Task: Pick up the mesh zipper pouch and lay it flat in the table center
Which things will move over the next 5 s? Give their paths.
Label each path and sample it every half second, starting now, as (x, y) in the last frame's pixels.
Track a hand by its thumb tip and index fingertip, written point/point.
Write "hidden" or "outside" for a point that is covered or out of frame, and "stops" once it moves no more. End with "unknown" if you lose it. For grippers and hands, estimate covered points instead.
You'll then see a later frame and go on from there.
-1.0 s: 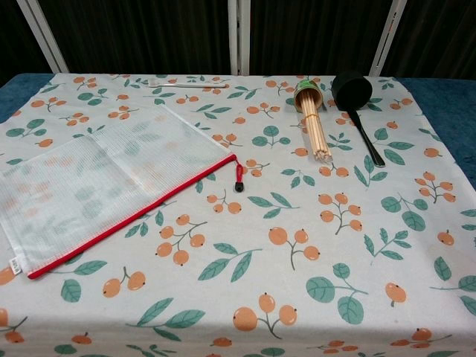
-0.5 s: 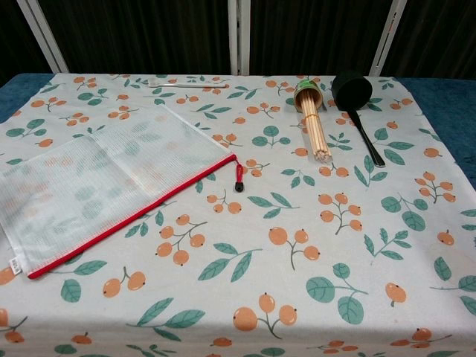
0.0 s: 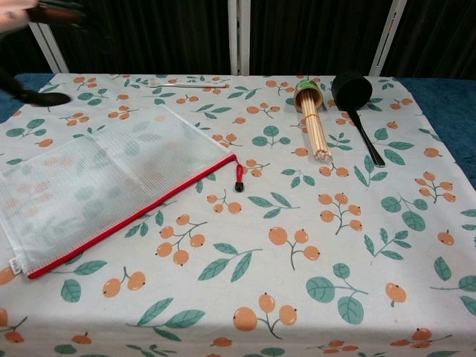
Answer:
white mesh pouch with red zipper: (103, 180) (103, 180) (103, 180) (103, 180) (102, 179) (101, 178) (91, 173) (77, 173) (65, 181) (63, 182) (68, 180)
left robot hand: (70, 99)/(106, 49) (202, 145)/(226, 124) (231, 170)/(250, 155) (235, 179)/(246, 168) (237, 169)/(239, 162) (233, 148)/(232, 141) (170, 67)/(173, 58) (111, 67)/(111, 56) (112, 79)/(110, 69) (103, 79)/(102, 68) (92, 79)/(93, 67)
right robot hand: outside outside outside outside outside outside (451, 51)/(443, 0) (283, 54)/(249, 0) (184, 86)/(137, 18) (156, 115)/(111, 62) (130, 103)/(103, 65)

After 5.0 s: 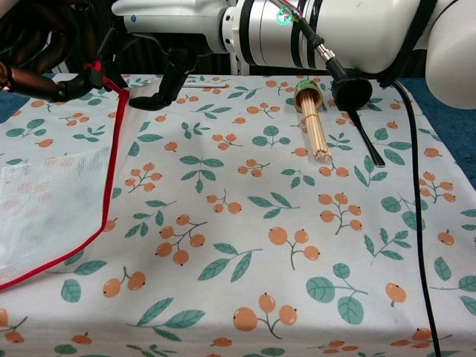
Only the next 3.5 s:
white mesh pouch with red zipper: (68, 180) (88, 140) (139, 90) (162, 81) (177, 91) (185, 122) (199, 161) (214, 171)
left robot hand: (92, 79)/(93, 67) (87, 92)/(83, 80) (95, 121)/(85, 111) (85, 164)/(77, 155) (61, 186)/(52, 177) (39, 162)/(33, 149) (7, 138)/(0, 119) outside
right robot hand: (130, 103)/(103, 65) (117, 59)/(112, 34) (131, 17)/(135, 7) (158, 2)/(164, 0) (191, 3)/(197, 0) (223, 54)/(225, 45) (315, 147)/(286, 114) (391, 190)/(325, 118)

